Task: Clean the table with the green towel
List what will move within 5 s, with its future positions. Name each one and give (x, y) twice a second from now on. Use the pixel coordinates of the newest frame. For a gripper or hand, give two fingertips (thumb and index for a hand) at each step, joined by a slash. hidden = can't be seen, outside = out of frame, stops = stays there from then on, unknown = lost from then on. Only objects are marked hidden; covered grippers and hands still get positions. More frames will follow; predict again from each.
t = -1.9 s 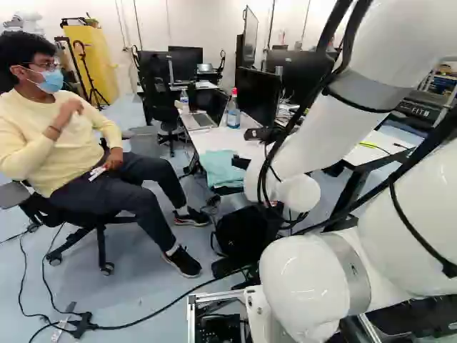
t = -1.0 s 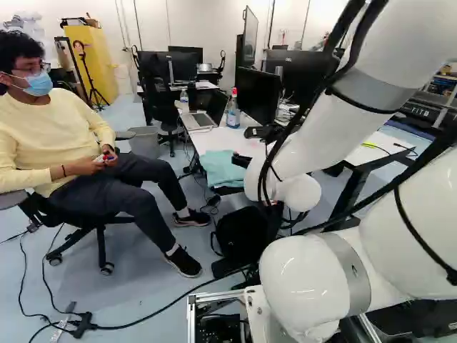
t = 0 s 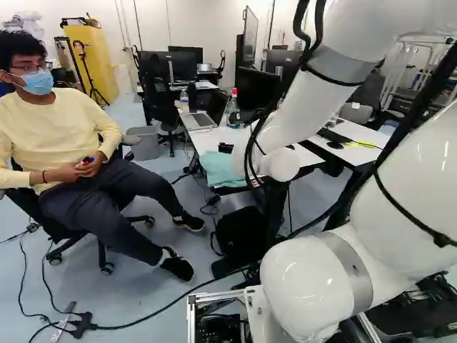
robot's right gripper: (222, 145)/(251, 142) (214, 146)/(242, 143) (210, 148)/(237, 144) (208, 152)/(236, 148) (209, 155)/(236, 151) (207, 156)/(235, 152) (207, 160)/(235, 155) (208, 163)/(235, 158) (209, 163)/(234, 159) (217, 162)/(225, 161) (219, 162)/(223, 161)

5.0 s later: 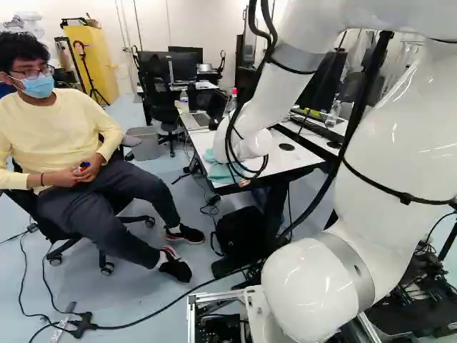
green towel: (225, 165) (226, 163) (226, 157) (228, 151) (233, 149) (240, 149) (250, 150) (260, 151) (270, 153) (275, 151) (276, 151)
seated person's left hand (as seen in image): (79, 166)/(86, 174) (79, 166)/(86, 174) (80, 164)/(87, 173) (84, 164)/(92, 169) (90, 160)/(97, 166) (93, 158)/(100, 165) (92, 158)/(98, 166) stops
seated person's right hand (as seen in image): (84, 162)/(74, 173) (84, 162)/(74, 173) (85, 161)/(75, 172) (90, 159)/(82, 169) (96, 155)/(89, 164) (100, 153)/(93, 162) (98, 154)/(92, 163) stops
robot's right gripper: (219, 162)/(223, 161) (219, 156)/(223, 155) (219, 149)/(223, 148) (221, 142)/(226, 141) (225, 138)/(230, 138) (233, 138)/(238, 138) (245, 139)/(249, 139) (256, 139)/(261, 139) (267, 139)/(271, 140) (273, 139)/(277, 139) (273, 139)/(278, 139)

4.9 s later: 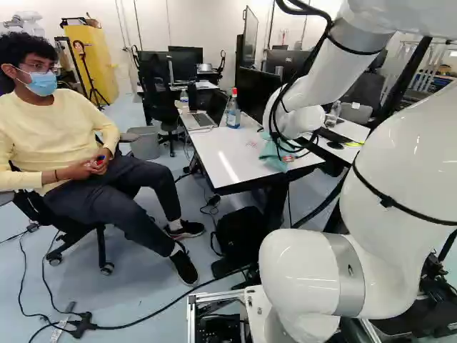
green towel: (276, 151) (276, 153) (276, 155) (276, 156) (276, 157) (276, 158) (276, 160) (276, 161) (276, 161) (278, 162) (287, 165)
robot's right gripper: (273, 139)/(278, 139) (274, 139)/(279, 140) (274, 142)/(278, 142) (273, 144)/(278, 144) (273, 146)/(277, 146) (273, 149)/(277, 150) (272, 152)/(277, 153) (272, 154)/(277, 154) (272, 154)/(277, 155) (274, 155)/(279, 155) (285, 157)/(290, 158)

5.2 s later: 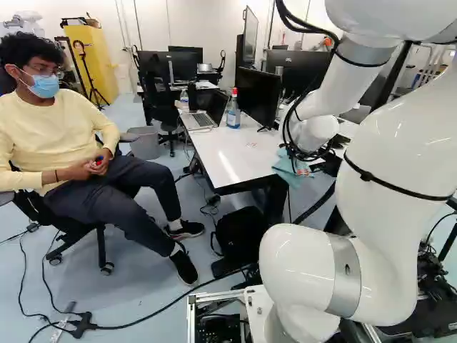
green towel: (291, 166) (299, 164) (295, 159) (290, 162) (290, 164) (299, 164) (296, 163) (291, 161) (286, 160) (282, 161) (276, 164)
robot's right gripper: (290, 158)/(295, 158) (296, 155)/(301, 156) (288, 152)/(292, 153) (280, 154)/(284, 155) (288, 157)/(293, 158) (297, 156)/(302, 157) (293, 151)/(297, 152) (283, 150)/(287, 151) (276, 153)/(280, 153) (274, 152)/(279, 152) (270, 154)/(275, 154)

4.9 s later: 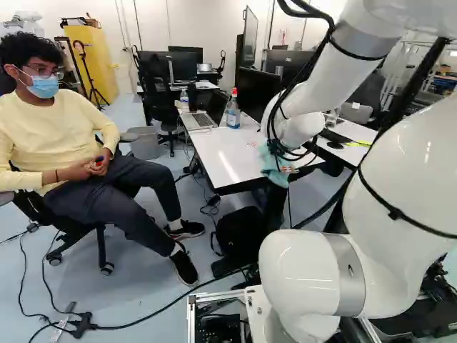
green towel: (276, 164) (276, 165) (278, 162) (278, 160) (278, 160) (278, 161) (278, 163) (279, 164) (280, 164) (281, 166) (290, 166)
robot's right gripper: (271, 153)/(276, 153) (271, 155)/(276, 155) (273, 150)/(277, 151) (273, 148)/(278, 149) (272, 150)/(277, 151) (272, 152)/(276, 152) (272, 156)/(276, 157) (272, 156)/(276, 157) (272, 157)/(276, 157) (277, 158)/(282, 159) (288, 159)/(293, 160)

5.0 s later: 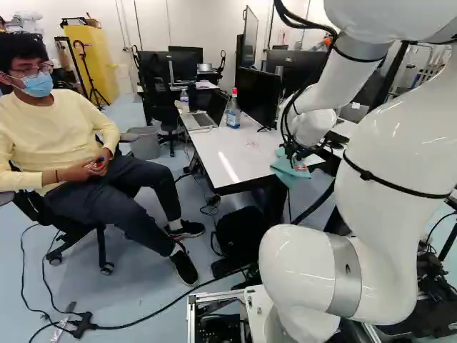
green towel: (290, 166) (298, 164) (298, 159) (292, 158) (287, 161) (289, 161) (292, 160) (295, 159) (291, 160) (287, 161) (284, 162)
standing person's left hand (as seen in image): outside outside outside (74, 84)/(76, 88) (89, 80)/(90, 84) outside outside outside outside (59, 71)/(59, 75) (73, 81)/(73, 86)
standing person's right hand (as seen in image): outside outside outside outside outside outside outside (99, 82)/(102, 85) (100, 76)/(103, 79) (102, 72)/(104, 75) (110, 74)/(111, 77)
robot's right gripper: (288, 159)/(293, 160) (297, 157)/(302, 159) (294, 152)/(299, 153) (284, 151)/(289, 152) (279, 154)/(283, 155) (287, 158)/(291, 159) (296, 157)/(301, 159) (291, 152)/(296, 153) (282, 152)/(286, 153) (279, 153)/(284, 153) (277, 150)/(281, 151)

